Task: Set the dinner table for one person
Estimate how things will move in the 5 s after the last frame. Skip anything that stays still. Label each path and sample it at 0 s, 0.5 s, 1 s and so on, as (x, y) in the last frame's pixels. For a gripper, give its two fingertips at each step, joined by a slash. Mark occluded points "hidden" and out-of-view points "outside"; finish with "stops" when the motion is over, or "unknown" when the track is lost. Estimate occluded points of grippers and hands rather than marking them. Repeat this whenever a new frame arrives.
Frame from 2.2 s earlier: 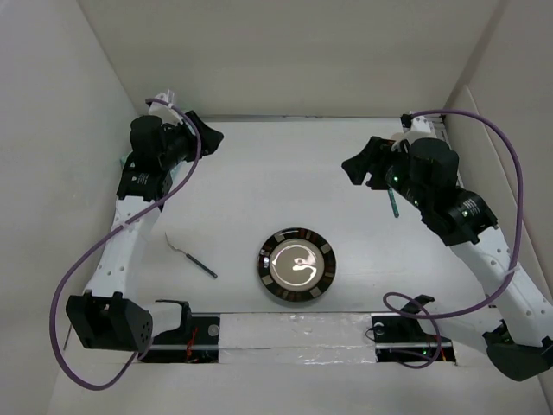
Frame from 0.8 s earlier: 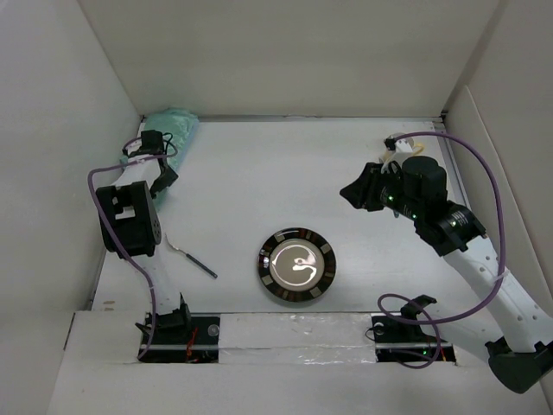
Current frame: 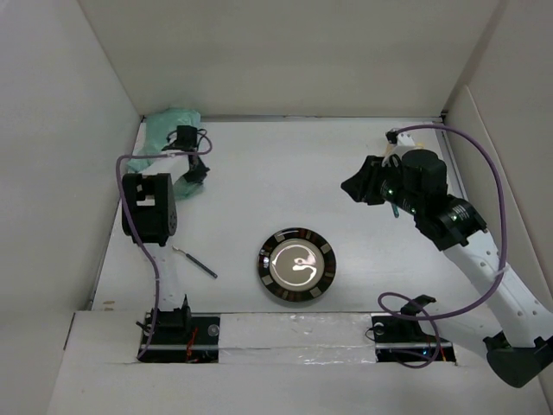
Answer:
green cloth placemat: (168, 154) (231, 161) (232, 161) (232, 161) (232, 161) (232, 161) (232, 117) (253, 136) (277, 176) (282, 179) (286, 181)
robot's left gripper: (201, 180)/(203, 179) (284, 173)/(298, 172) (193, 164)/(202, 157) (182, 198)/(188, 182) (184, 189)/(188, 176) (186, 185)/(187, 182) (178, 86)/(178, 84) (198, 147)/(200, 145) (198, 213)/(211, 200) (189, 232)/(203, 220) (197, 225)/(199, 224)
robot's right gripper: (340, 184)/(350, 183) (336, 182)/(345, 183) (311, 195)/(316, 196) (290, 194)/(300, 199) (285, 188)/(291, 192) (285, 189)/(285, 189) (287, 106)/(287, 106) (337, 139)/(337, 139) (351, 210)/(351, 210) (365, 208)/(365, 208) (369, 216)/(369, 216)

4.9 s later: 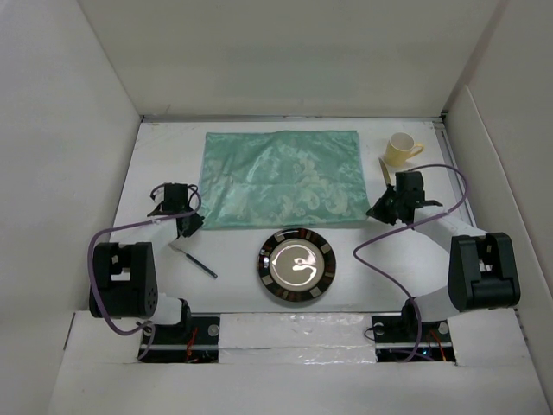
green cloth placemat: (284, 180) (290, 184) (292, 189) stops
dark-rimmed plate: (296, 265) (296, 265) (296, 265) (296, 265) (296, 264) (295, 262) (300, 237) (288, 178) (286, 175) (285, 184) (286, 187)
robot's left gripper: (197, 226)/(199, 225) (201, 230)/(202, 229) (202, 238)/(205, 235) (199, 190)/(201, 188) (268, 167)/(277, 166) (259, 172)/(269, 172) (238, 152)/(254, 151) (232, 155)/(249, 153) (231, 165)/(247, 164) (236, 168)/(252, 166) (240, 167)/(249, 166)
robot's right gripper: (368, 213)/(368, 213) (377, 223)/(377, 223) (381, 227)/(382, 227) (376, 213)/(376, 213) (326, 257)/(339, 264) (321, 263)/(321, 264) (330, 241)/(330, 241) (314, 172)/(314, 172) (310, 175)/(310, 175) (304, 188)/(312, 196) (361, 177)/(361, 177)

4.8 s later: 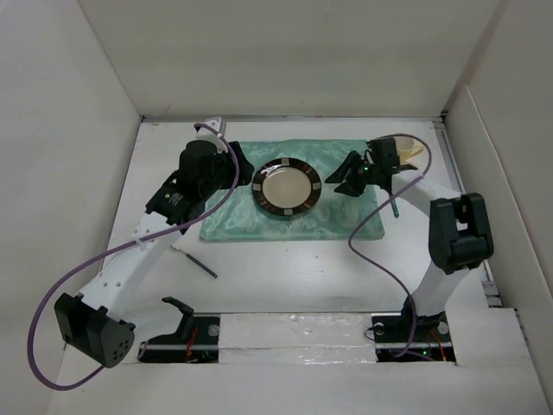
green-handled knife: (390, 188) (390, 188) (390, 188) (387, 189) (355, 186) (328, 189) stops
yellow mug: (402, 150) (402, 150) (403, 150) (432, 149) (451, 156) (459, 159) stops
robot's left gripper: (237, 168)/(252, 166) (247, 164)/(250, 164) (246, 165)/(252, 165) (244, 169)/(250, 169) (246, 171)/(251, 171) (247, 172)/(252, 172) (247, 173)/(253, 173) (248, 174)/(253, 174) (248, 175)/(253, 175) (250, 180)/(255, 180) (253, 187)/(257, 187)
robot's right gripper: (326, 182)/(333, 190) (387, 185)/(396, 194) (389, 203)/(403, 210) (388, 209)/(388, 209) (366, 197)/(366, 197) (331, 208)/(331, 208) (332, 207)/(335, 207) (373, 171)/(373, 171) (445, 147)/(457, 168) (457, 147)/(468, 170) (454, 146)/(460, 170)

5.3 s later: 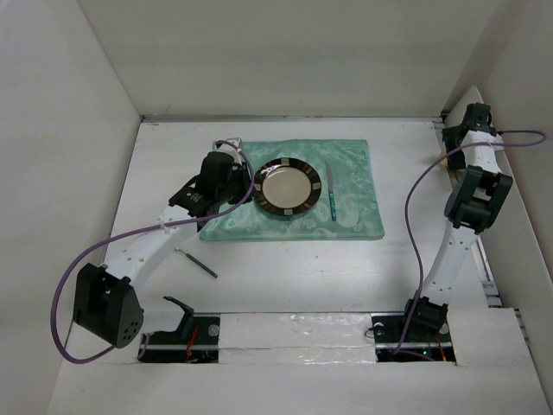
yellow mug: (459, 159) (459, 159) (459, 159) (459, 159) (459, 159) (434, 164) (410, 176) (405, 180) (406, 179) (411, 180) (416, 176)
robot's right gripper: (446, 143)/(450, 167) (447, 144)/(448, 168) (460, 143)/(460, 167) (458, 146)/(459, 169) (456, 149)/(459, 170) (434, 151)/(443, 170) (399, 170)/(414, 191) (414, 162)/(429, 181) (417, 142)/(429, 156) (401, 171)/(408, 181) (412, 172)/(413, 174)

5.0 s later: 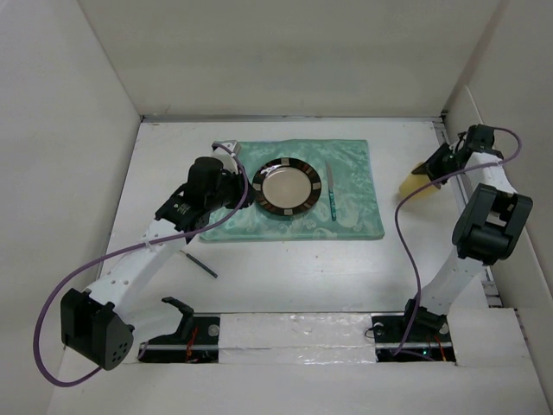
yellow mug: (420, 182) (373, 119) (354, 138) (353, 148) (354, 150) (355, 150) (355, 150) (355, 150) (355, 150) hidden (355, 150)
green-handled fork: (190, 257) (190, 257) (190, 257) (190, 257) (190, 257) (190, 257) (190, 257) (195, 232) (206, 182) (244, 156) (254, 156)
robot's left gripper: (254, 193)/(258, 193) (254, 194)/(258, 194) (237, 194)/(245, 193) (212, 207)/(228, 199) (186, 249)/(199, 237) (185, 262)/(196, 250) (190, 260)/(198, 253) (195, 260)/(197, 258) (215, 188)/(217, 186) (253, 165)/(255, 164) (263, 171)/(264, 170)
robot's right gripper: (412, 172)/(413, 174) (360, 104)/(363, 105) (342, 141)/(345, 142) (344, 145)/(346, 145) (335, 146)/(356, 149) (345, 109)/(372, 118) (346, 106)/(373, 115) (364, 94)/(390, 106) (301, 152)/(301, 152) (271, 188)/(282, 187) (264, 196)/(269, 196)

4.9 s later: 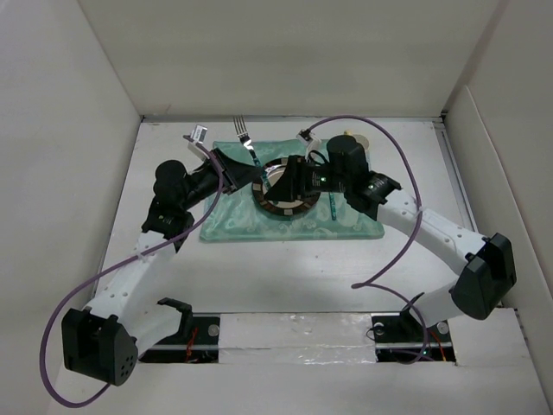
green-handled fork: (253, 156) (261, 159) (248, 170) (245, 175) (244, 180) (239, 191) (236, 195) (238, 193) stops
robot's left gripper: (262, 169)/(264, 168) (257, 176)/(267, 170) (247, 178)/(257, 171) (246, 184)/(253, 180) (248, 185)/(252, 183) (239, 189)/(243, 188) (234, 195)/(238, 195) (240, 195)/(244, 194) (236, 193)/(246, 193) (230, 156)/(246, 154) (114, 121)/(145, 104)
robot's right gripper: (264, 196)/(272, 195) (265, 196)/(266, 196) (258, 205)/(260, 205) (256, 208)/(258, 207) (251, 210)/(261, 207) (303, 196)/(321, 195) (326, 199)/(343, 199) (325, 200)/(343, 200) (326, 203)/(343, 203) (343, 166)/(343, 166) (445, 103)/(462, 112)

